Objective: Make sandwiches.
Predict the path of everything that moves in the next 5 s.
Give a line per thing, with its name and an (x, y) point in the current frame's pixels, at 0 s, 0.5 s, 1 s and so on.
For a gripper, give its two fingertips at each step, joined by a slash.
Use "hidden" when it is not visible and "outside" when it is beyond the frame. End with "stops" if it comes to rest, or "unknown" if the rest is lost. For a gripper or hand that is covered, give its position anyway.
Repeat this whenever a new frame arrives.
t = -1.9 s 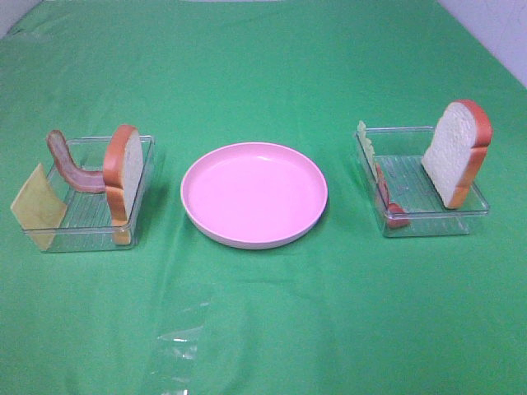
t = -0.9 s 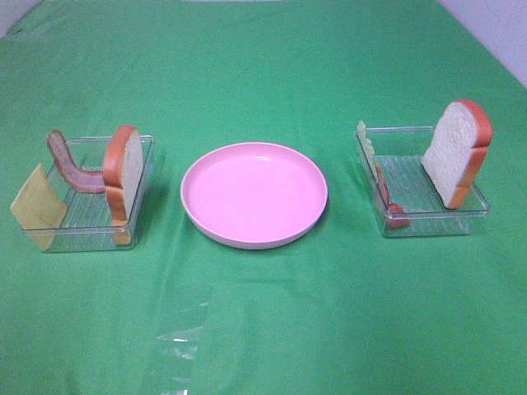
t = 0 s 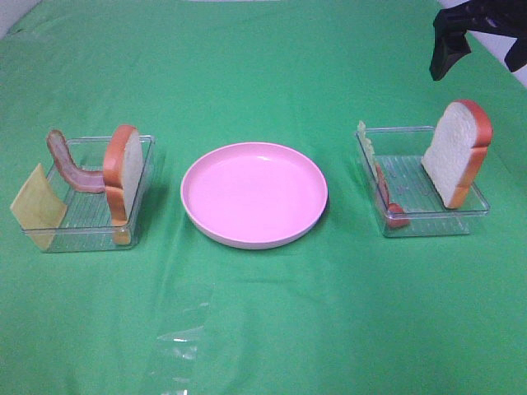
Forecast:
white bread slice: (457, 153) (457, 153) (457, 153) (454, 154) (456, 142) (460, 126) (475, 86) (456, 56) (337, 83) (241, 124) (236, 162)
right gripper: (436, 80)/(512, 71) (429, 119)/(500, 107) (425, 142)/(493, 130) (443, 143)/(478, 135) (452, 129)/(478, 123) (456, 113)/(484, 107) (472, 72)/(501, 66) (456, 35)/(488, 33) (337, 65)/(369, 61) (239, 111)/(270, 106) (234, 150)/(261, 146)

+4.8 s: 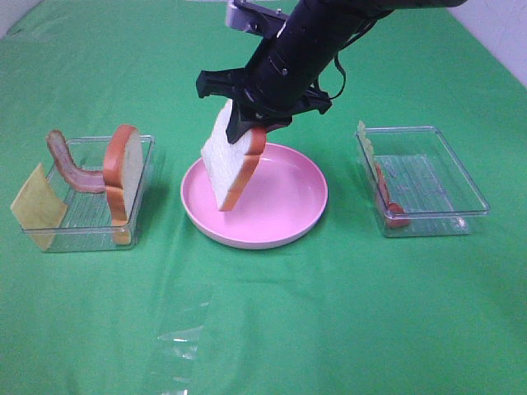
white bread slice: (234, 155) (239, 173) (242, 174) (254, 176) (266, 192) stops
right gripper: (231, 143)/(259, 139) (237, 161)/(264, 156) (240, 162)/(268, 157) (220, 162)/(289, 152) (230, 128)/(298, 114) (260, 88)/(329, 64) (303, 91)/(372, 68) (335, 137)/(401, 119) (335, 154)/(401, 139) (336, 149)/(404, 138) (334, 145)/(401, 136)

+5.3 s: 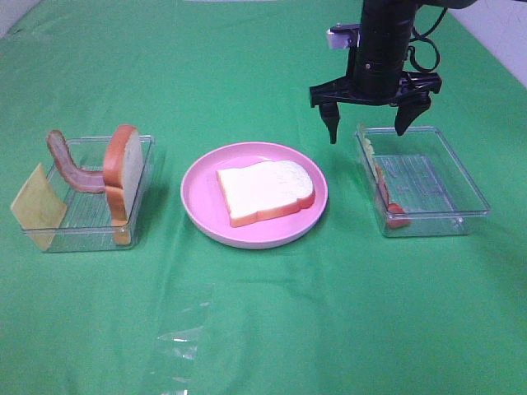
pale green lettuce leaf: (368, 156) (370, 156) (371, 155) (395, 93) (336, 95) (268, 101) (213, 104) (220, 174) (240, 180) (256, 183) (259, 185)
right gripper: (333, 143)/(399, 135) (360, 141)/(371, 138) (369, 141)/(376, 138) (394, 71)/(403, 68) (336, 73)/(344, 68) (268, 80)/(277, 74) (211, 82)/(221, 77) (216, 153)/(224, 149) (245, 160)/(252, 155) (258, 166)/(281, 152) (248, 169)/(304, 133)

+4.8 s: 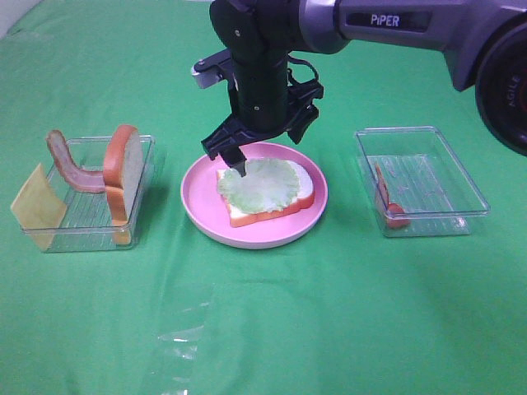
reddish bacon strip: (388, 198) (388, 198) (388, 198) (388, 198) (388, 198) (388, 198) (388, 198) (390, 198) (388, 187) (364, 139) (335, 119)
right gripper: (243, 175)/(296, 143) (256, 159)/(315, 117) (307, 137)/(374, 110) (337, 163)/(408, 144) (348, 194)/(419, 175) (346, 196)/(418, 178) (355, 192)/(408, 177) (381, 190)/(388, 185) (383, 178)/(390, 173) (362, 128)/(369, 122) (333, 106)/(341, 100)

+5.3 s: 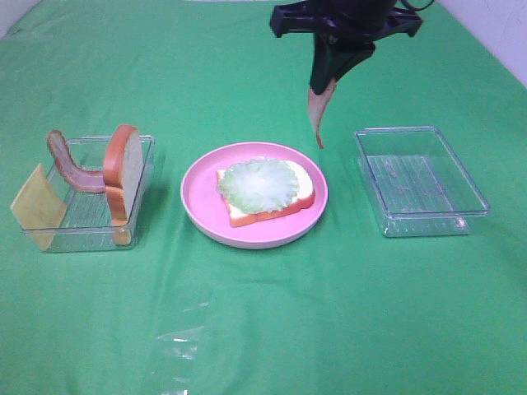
reddish bacon strip: (319, 109) (240, 144) (236, 171) (246, 179) (252, 182) stops
right gripper: (317, 95)/(325, 89) (238, 133)/(246, 129) (248, 160)/(255, 155) (267, 170)/(273, 164) (264, 179)/(298, 156) (268, 164)/(329, 125) (284, 121)/(355, 76) outside outside outside outside

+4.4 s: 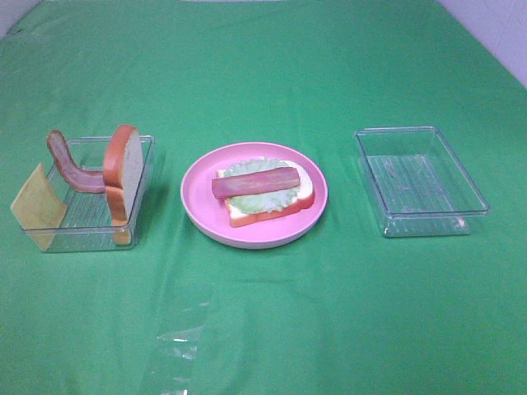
left gripper: outside outside outside outside outside outside outside (0, 107)/(42, 101) (7, 128)/(61, 122) (18, 158)/(87, 152) (31, 157)/(78, 153)

